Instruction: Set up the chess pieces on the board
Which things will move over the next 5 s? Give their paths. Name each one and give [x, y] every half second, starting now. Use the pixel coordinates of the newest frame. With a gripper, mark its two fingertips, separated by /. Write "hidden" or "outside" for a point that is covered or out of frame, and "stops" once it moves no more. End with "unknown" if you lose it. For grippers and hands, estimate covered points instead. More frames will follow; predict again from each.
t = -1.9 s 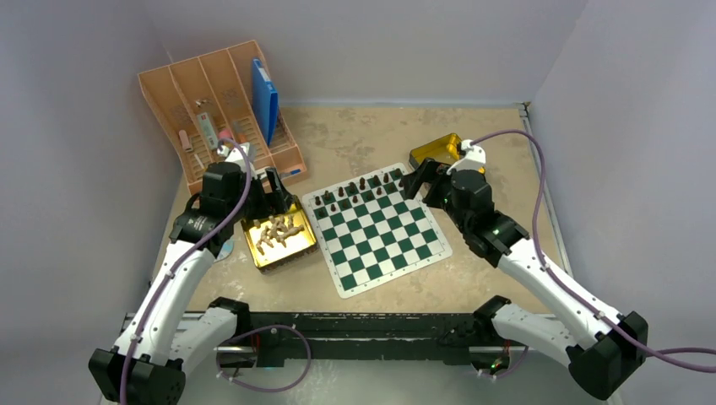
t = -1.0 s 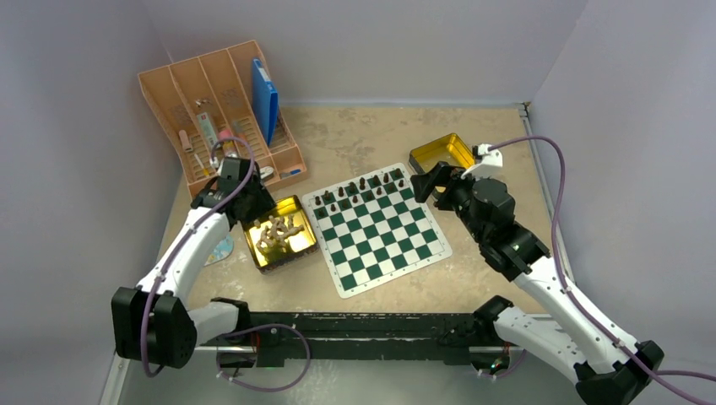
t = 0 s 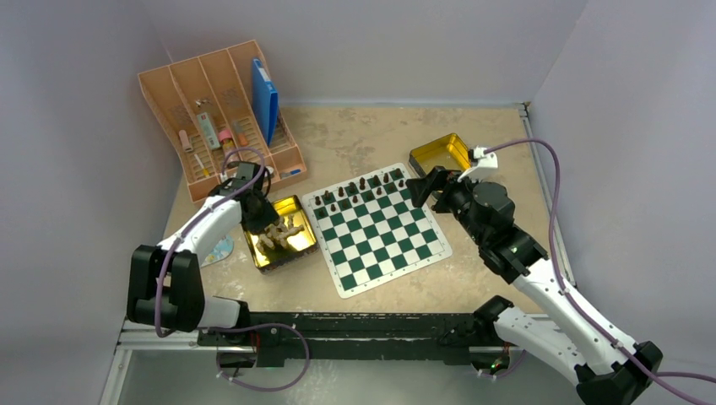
light wooden chess piece: [272, 232] [272, 232] hidden hidden hidden hidden [388, 266] stops
robot's left gripper: [265, 229]/[274, 223] [270, 232]/[274, 229] [269, 221]/[274, 219] [282, 208]/[287, 207] [333, 231]/[337, 232] [375, 256]/[379, 259] [387, 260]/[391, 263] stops
robot's right gripper: [409, 180]/[439, 181] [408, 181]/[438, 183] [407, 183]/[437, 185] [415, 182]/[445, 183] [439, 178]/[469, 182] [465, 177]/[494, 182] stops

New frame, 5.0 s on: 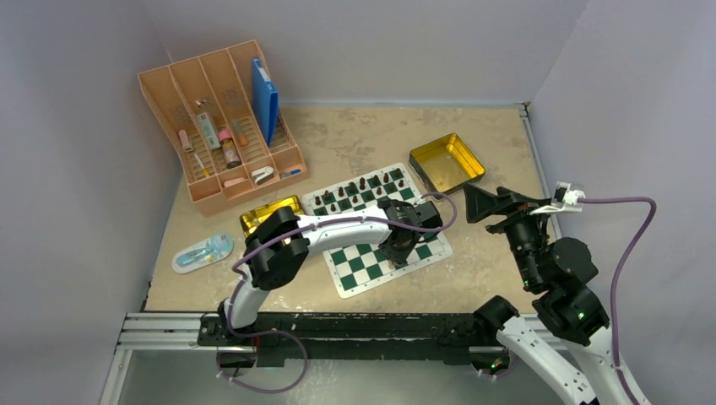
robot's left gripper: [391, 259]/[395, 262] [388, 260]/[392, 264] [384, 247]/[403, 260] [321, 187]/[348, 187] [258, 188]/[288, 185] [232, 202]/[267, 196] [244, 199]/[280, 192] [229, 185]/[262, 173] [225, 181]/[259, 172] [227, 179]/[260, 172] [231, 187]/[263, 180]
robot's right gripper: [466, 182]/[497, 185] [465, 182]/[496, 185] [462, 182]/[493, 185] [438, 179]/[464, 179] [379, 186]/[397, 185] [322, 216]/[340, 207] [307, 212]/[323, 202] [298, 215]/[311, 206] [279, 223]/[290, 214] [280, 226]/[288, 219] [281, 225]/[283, 223]

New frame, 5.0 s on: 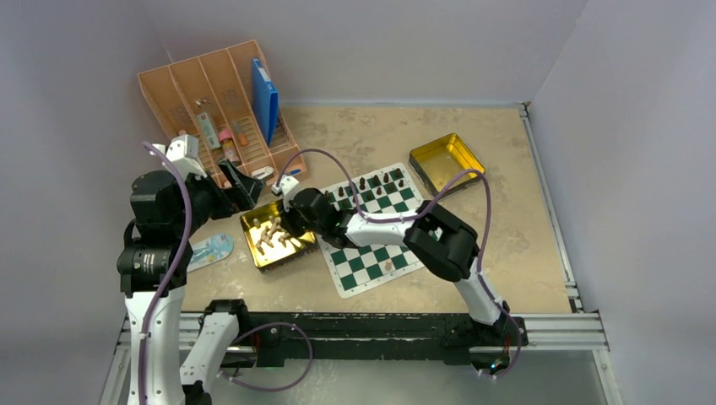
robot's left gripper: [231, 189]/[264, 181] [238, 199]/[269, 191] [257, 215]/[284, 207] [254, 213]/[281, 205] [252, 213]/[280, 204] [252, 213]/[280, 204] [251, 212]/[279, 204] [250, 212]/[279, 204] [238, 211]/[268, 202] [211, 216]/[243, 202] [209, 217]/[240, 201]
robot's right gripper: [281, 224]/[283, 222] [300, 205]/[302, 203] [340, 233]/[343, 232] [353, 261]/[356, 260] [361, 273]/[364, 272] [362, 270]/[365, 269] [359, 272]/[363, 270] [351, 270]/[362, 266] [309, 248]/[320, 242] [285, 221]/[294, 217] [282, 223]/[290, 218]

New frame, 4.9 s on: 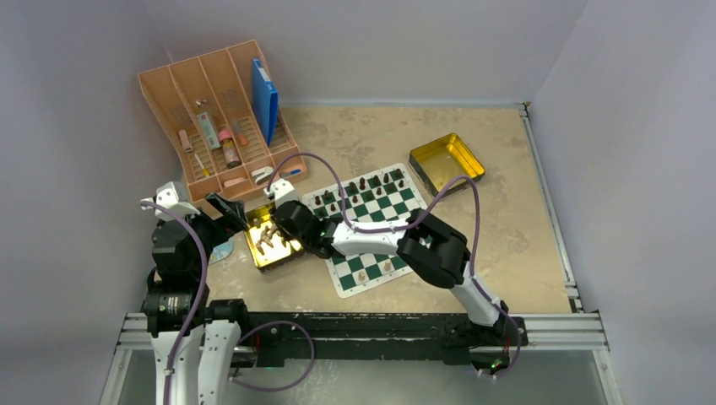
robot's left gripper: [209, 217]/[240, 201] [209, 217]/[240, 201] [210, 216]/[241, 201] [213, 216]/[243, 201] [218, 214]/[248, 201] [219, 214]/[250, 201] [224, 214]/[255, 202] [237, 214]/[267, 207] stops
robot's right gripper: [282, 222]/[290, 218] [288, 223]/[292, 220] [288, 219]/[291, 217] [289, 209]/[292, 207] [341, 206]/[344, 205] [405, 216]/[408, 216] [419, 216]/[422, 217] [426, 223]/[429, 224] [431, 228]/[434, 229] [432, 228]/[435, 229] [432, 228]/[440, 232]

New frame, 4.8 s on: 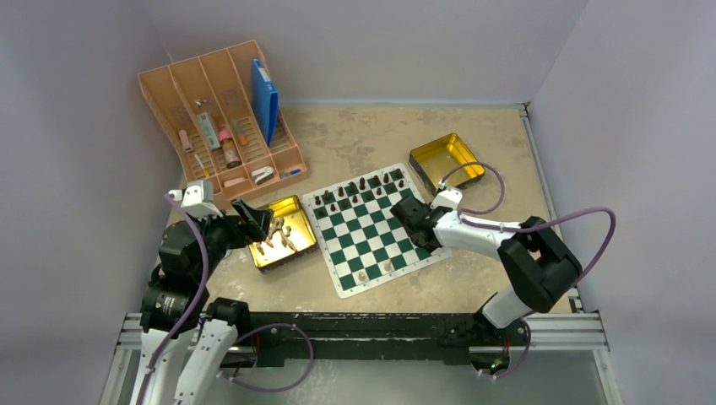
robot's left gripper: [240, 214]/[271, 209] [240, 214]/[270, 210] [244, 215]/[272, 209] [265, 209]/[279, 205] [264, 210]/[271, 208] [266, 211]/[273, 209] [269, 219]/[274, 217] [269, 214]/[273, 213] [304, 209]/[307, 208] [377, 221]/[380, 222] [413, 233]/[417, 235]
robot's right gripper: [432, 229]/[438, 232] [428, 216]/[439, 220] [385, 180]/[396, 182] [392, 176]/[402, 175] [407, 186]/[415, 184] [412, 188]/[420, 186] [413, 188]/[421, 187] [414, 198]/[422, 196] [419, 198]/[426, 198] [449, 184]/[457, 184] [478, 181]/[485, 181]

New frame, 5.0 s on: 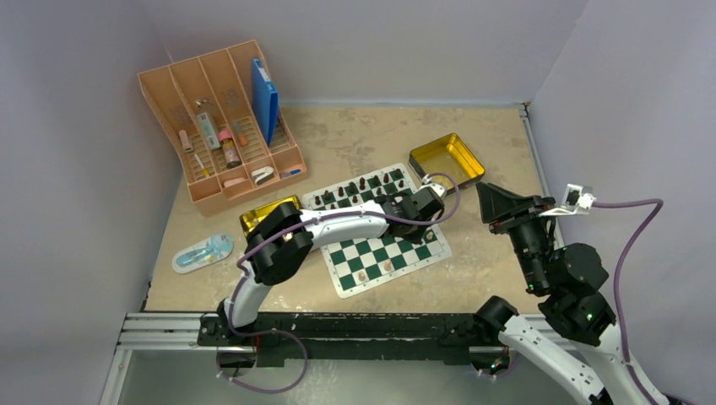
robot's left gripper: [413, 233]/[417, 235] [416, 235]/[420, 237] [417, 237]/[423, 240] [412, 235]/[424, 242] [412, 216]/[430, 224] [360, 187]/[379, 190] [296, 188]/[316, 186] [255, 201]/[274, 195] [247, 210]/[260, 203] [252, 220]/[261, 216] [252, 221]/[260, 217]
robot's right gripper: [478, 180]/[486, 181] [482, 181]/[489, 182] [482, 182]/[490, 183] [482, 184]/[491, 185] [463, 190]/[472, 190] [440, 194]/[450, 194] [417, 199]/[431, 198] [399, 204]/[425, 199] [392, 203]/[420, 197] [387, 204]/[413, 195] [385, 203]/[411, 194]

